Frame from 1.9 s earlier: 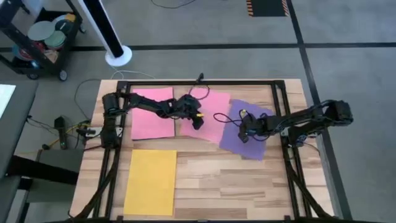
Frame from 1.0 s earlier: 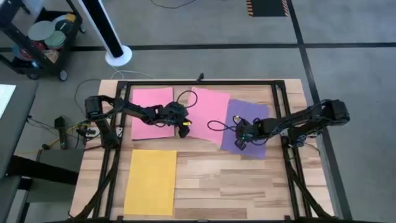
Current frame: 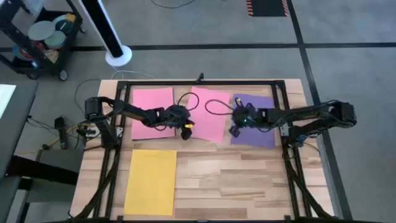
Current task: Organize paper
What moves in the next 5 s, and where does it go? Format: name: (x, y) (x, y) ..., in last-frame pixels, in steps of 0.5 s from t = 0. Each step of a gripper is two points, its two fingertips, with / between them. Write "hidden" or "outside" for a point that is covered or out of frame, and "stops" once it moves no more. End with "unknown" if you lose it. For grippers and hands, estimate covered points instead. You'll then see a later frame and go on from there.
left gripper: (194, 123)/(194, 125) (190, 126)/(190, 128) (188, 127)/(188, 129) (191, 129)/(191, 131) (194, 132)/(194, 134) (197, 135)/(197, 137) (197, 128)/(197, 130) (198, 122)/(198, 123) (198, 116)/(198, 118) stops
right gripper: (236, 119)/(236, 121) (226, 115)/(227, 119) (221, 113)/(222, 116) (220, 111)/(221, 113) (219, 109)/(220, 111) (218, 107)/(219, 108) (230, 110)/(230, 112) (241, 113)/(242, 115) (251, 116)/(251, 118) stops

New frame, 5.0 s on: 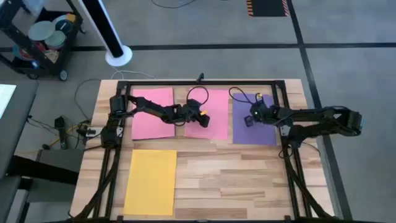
left gripper: (198, 116)/(198, 118) (197, 115)/(197, 117) (200, 116)/(200, 117) (200, 119)/(200, 121) (198, 119)/(198, 120) (194, 119)/(194, 121) (183, 125)/(183, 129) (166, 131)/(166, 140) (160, 132)/(160, 142) stops
right gripper: (253, 114)/(254, 116) (252, 112)/(252, 114) (245, 109)/(245, 111) (234, 105)/(234, 107) (228, 99)/(228, 101) (230, 87)/(230, 89) (219, 96)/(219, 98) (214, 102)/(214, 104) stops

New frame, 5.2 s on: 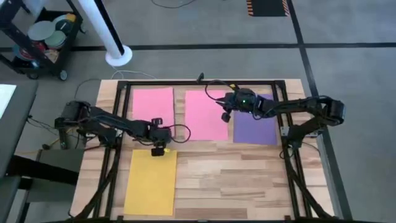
pink paper sheet: (153, 113) (156, 115) (159, 117) (160, 116) (160, 115) (160, 114) (160, 113) (160, 111) (160, 110) (159, 109) (169, 115)
left gripper: (160, 134)/(159, 140) (162, 134)/(162, 139) (165, 135)/(165, 138) (163, 136)/(163, 138) (161, 136)/(161, 139) (161, 135)/(161, 138) (162, 133)/(162, 137) (163, 132)/(163, 135) (162, 131)/(162, 136) (162, 131)/(162, 135) (169, 133)/(169, 136)

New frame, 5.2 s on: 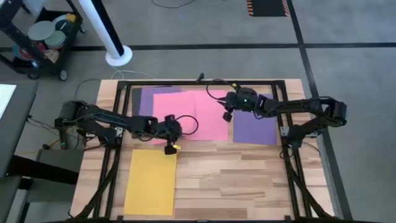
pink paper sheet: (173, 118) (191, 118) (203, 115) (207, 113) stops
left gripper: (172, 134)/(172, 136) (187, 135)/(187, 137) (198, 133)/(198, 134) (205, 128)/(205, 130) (207, 129)/(207, 131) (207, 129)/(207, 131) (207, 130)/(207, 132) (206, 130)/(206, 132) (203, 129)/(203, 130) stops
right gripper: (217, 100)/(217, 102) (219, 99)/(219, 101) (220, 99)/(220, 101) (220, 99)/(220, 101) (220, 100)/(220, 102) (223, 102)/(223, 103) (229, 104)/(230, 107) (234, 104)/(234, 106) stops

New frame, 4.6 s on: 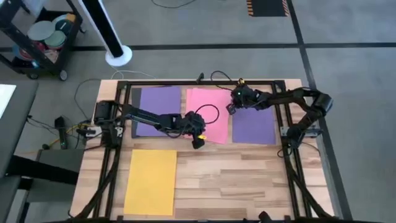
left gripper: (202, 128)/(202, 130) (202, 128)/(202, 130) (201, 129)/(201, 130) (199, 129)/(199, 131) (190, 126)/(190, 128) (188, 126)/(188, 127) (187, 125)/(187, 127) (187, 125)/(187, 127) (187, 126)/(187, 128) (187, 126)/(187, 128) (182, 130)/(182, 131)
right gripper: (234, 102)/(235, 105) (236, 102)/(236, 105) (236, 102)/(237, 105) (234, 104)/(235, 106) (232, 106)/(233, 109) (230, 106)/(230, 108) (228, 102)/(228, 105) (228, 102)/(228, 105) (228, 100)/(228, 102) (225, 97)/(226, 99) (213, 107)/(213, 110)

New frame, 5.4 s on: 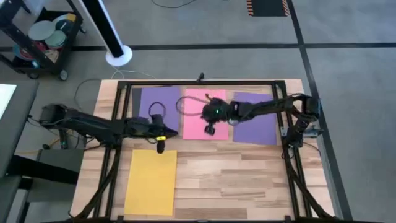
purple paper sheet: (158, 111) (158, 111) (158, 111) (158, 111) (159, 111) (189, 110) (226, 111) (250, 111) (253, 112) (253, 114) (252, 116)
left gripper: (178, 133)/(178, 134) (168, 126)/(168, 128) (165, 113)/(165, 115) (163, 112)/(163, 114) (161, 113)/(161, 115) (161, 115)/(161, 116) stops
right gripper: (203, 116)/(204, 120) (189, 123)/(189, 129) (178, 132)/(178, 142) (174, 132)/(174, 141) (176, 133)/(176, 135) (201, 121)/(202, 123) (232, 123)/(233, 125) (254, 125)/(254, 127) (259, 126)/(259, 128) (258, 129)/(259, 131) (258, 131)/(259, 134)

